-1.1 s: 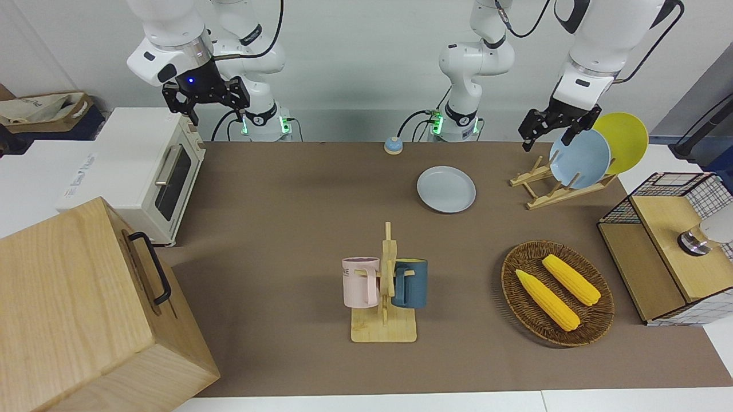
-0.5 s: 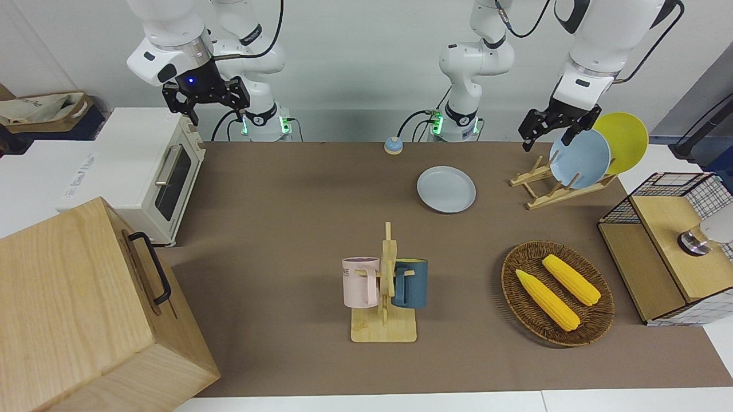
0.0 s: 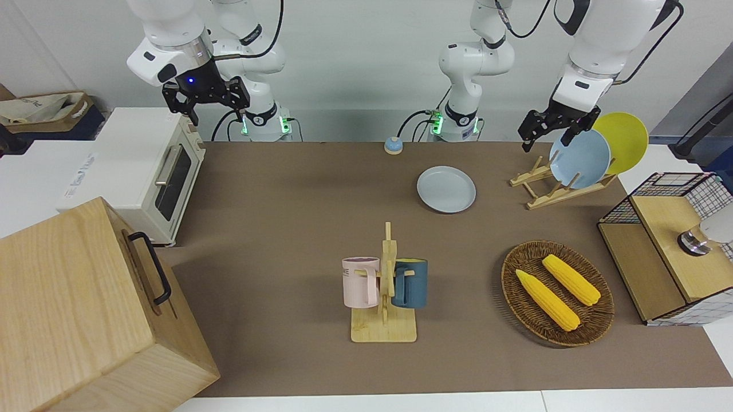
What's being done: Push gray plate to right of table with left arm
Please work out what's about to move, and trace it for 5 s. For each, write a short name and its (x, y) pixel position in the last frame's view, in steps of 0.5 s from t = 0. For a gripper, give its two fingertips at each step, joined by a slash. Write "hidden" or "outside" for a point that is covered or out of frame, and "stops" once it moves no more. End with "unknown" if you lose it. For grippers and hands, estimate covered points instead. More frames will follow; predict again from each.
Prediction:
gray plate: (446, 189) (446, 189) (446, 189) (446, 190) (447, 195) (448, 199) (443, 203) (431, 205) (416, 208) (385, 212) (354, 213)
robot's left gripper: (527, 149)/(563, 143) (512, 154)/(545, 148) (487, 173)/(516, 169) (474, 187)/(501, 183) (465, 197)/(488, 194) (473, 199)/(476, 199) (475, 199)/(475, 199) (472, 199)/(473, 199) (442, 200)/(442, 200) (407, 203)/(407, 203) (376, 204)/(376, 204)

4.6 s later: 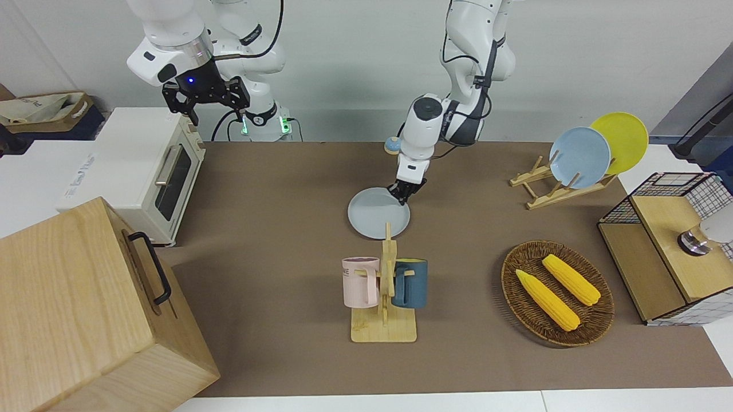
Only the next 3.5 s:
gray plate: (379, 213) (348, 213) (333, 213) (327, 214) stops
robot's left gripper: (401, 204)/(401, 203) (371, 203)/(371, 203) (353, 201)/(353, 201) (347, 206)/(358, 200) (347, 205)/(372, 195) (392, 199)/(421, 192) (452, 193)/(484, 187) (489, 171)/(523, 166)

